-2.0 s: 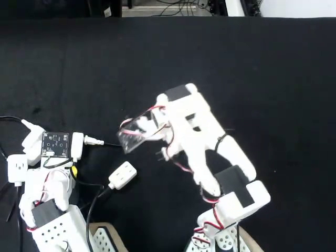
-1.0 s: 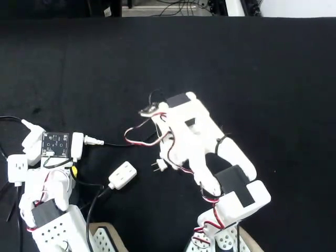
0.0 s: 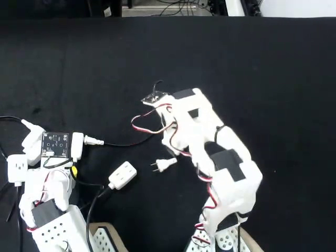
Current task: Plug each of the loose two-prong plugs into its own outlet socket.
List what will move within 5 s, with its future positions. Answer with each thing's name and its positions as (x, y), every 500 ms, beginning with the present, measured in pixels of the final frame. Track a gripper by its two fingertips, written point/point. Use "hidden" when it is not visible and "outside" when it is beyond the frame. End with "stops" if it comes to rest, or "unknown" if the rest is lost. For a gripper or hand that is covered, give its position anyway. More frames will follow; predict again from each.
white two-prong plug with black cord: (165, 164) (165, 164) (161, 156) (160, 149) (160, 149) (159, 149) (156, 149) (163, 154) (180, 152) stops
right gripper: (174, 156)/(184, 150) (178, 153)/(187, 148) (169, 154)/(177, 147) (169, 137)/(178, 131) (168, 139)/(178, 138) (168, 140)/(178, 142) (168, 139)/(178, 143) (171, 137)/(182, 138) (173, 139)/(184, 133) (174, 147)/(186, 142) (175, 154)/(188, 148)

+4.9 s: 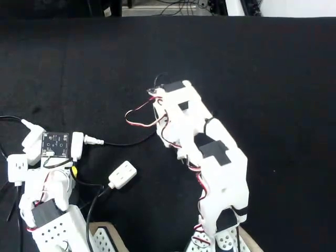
white two-prong plug with black cord: (181, 153) (181, 154) (180, 154) (177, 154) (173, 153) (172, 152) (171, 151) stops
right gripper: (175, 154)/(188, 148) (174, 154)/(187, 148) (173, 154)/(185, 148) (170, 154)/(183, 147) (168, 152)/(181, 145) (167, 152)/(180, 145) (166, 153)/(179, 144) (165, 153)/(177, 144) (164, 151)/(176, 142) stops

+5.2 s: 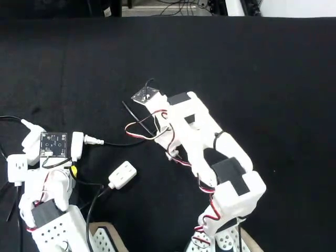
white two-prong plug with black cord: (169, 151) (169, 151) (169, 152) (170, 153) (171, 154) (171, 156) (170, 159) (170, 161) (169, 161) (163, 155) (156, 148)
left gripper: (67, 150)/(71, 151) (67, 150)/(71, 151) (67, 150)/(71, 151) (67, 150)/(71, 151) (67, 150)/(71, 151) (67, 150)/(71, 151) (67, 150)/(71, 151) (67, 150)/(71, 151) (67, 150)/(71, 151) (67, 150)/(71, 151) (68, 142)/(78, 141)
right gripper: (166, 153)/(178, 145) (165, 153)/(177, 145) (164, 156)/(176, 147) (167, 155)/(177, 147) (167, 156)/(177, 148) (166, 157)/(176, 150) (165, 160)/(174, 152) (164, 161)/(173, 153) (164, 162)/(171, 155) (157, 156)/(164, 150) (149, 152)/(155, 146)

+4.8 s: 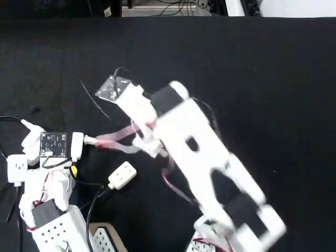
white two-prong plug with black cord: (156, 148) hidden hidden hidden hidden hidden hidden hidden (124, 170) stops
left gripper: (67, 150)/(71, 151) (69, 130)/(89, 128) (81, 122)/(110, 125) (95, 133)/(118, 144) (84, 143)/(97, 148) (76, 151)/(80, 152) (76, 152)/(80, 154) (76, 153)/(80, 154) (75, 152)/(79, 153) (71, 150)/(75, 151) (72, 149)/(76, 150)
right gripper: (151, 149)/(158, 143) (145, 157)/(151, 151) (140, 163)/(146, 157) (137, 165)/(144, 159) (133, 168)/(139, 162) (129, 170)/(135, 165) (126, 171)/(132, 166) (124, 172)/(130, 166) (130, 169)/(137, 159) (177, 158)/(185, 149) (208, 158)/(216, 154)

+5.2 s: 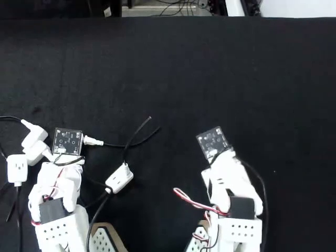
right gripper: (209, 162)/(215, 160) (216, 163)/(221, 161) stops

